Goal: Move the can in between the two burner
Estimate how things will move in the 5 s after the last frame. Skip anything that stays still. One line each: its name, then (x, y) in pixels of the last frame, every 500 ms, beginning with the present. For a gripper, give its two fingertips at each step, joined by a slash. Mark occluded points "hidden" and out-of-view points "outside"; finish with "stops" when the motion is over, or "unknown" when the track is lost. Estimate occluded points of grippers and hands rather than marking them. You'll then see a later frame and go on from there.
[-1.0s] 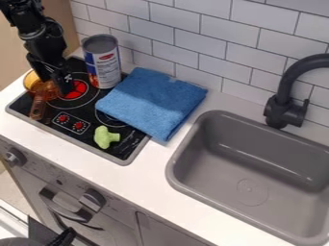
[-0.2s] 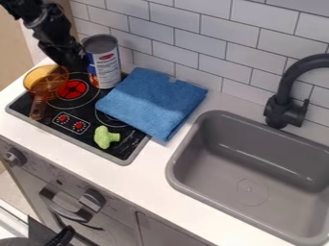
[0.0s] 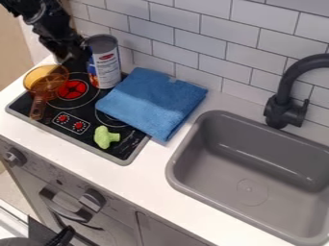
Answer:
blue and white can: (102, 62) (102, 62) (102, 62) (102, 62) (102, 62) (101, 62) (100, 64) (96, 70) (94, 74) (83, 79) (75, 84)
black robot gripper: (62, 57)/(86, 62) (69, 46)/(94, 51) (82, 37)/(106, 42) (84, 32)/(108, 35) (95, 28)/(118, 32) (98, 32)/(123, 36) (100, 39)/(125, 44) (100, 50)/(123, 56) (99, 58)/(121, 64) (87, 62)/(109, 69) (76, 65)/(98, 73)

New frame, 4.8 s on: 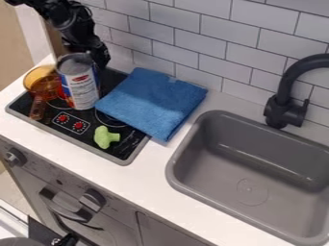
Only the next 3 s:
blue and white can: (79, 81) (71, 87) (69, 90) (70, 89) (71, 89) stops
black robot gripper: (80, 63)/(102, 69) (71, 68)/(94, 76) (68, 69)/(93, 79) (67, 67)/(92, 76) (71, 62)/(95, 72) (74, 57)/(98, 69) (77, 54)/(100, 67)

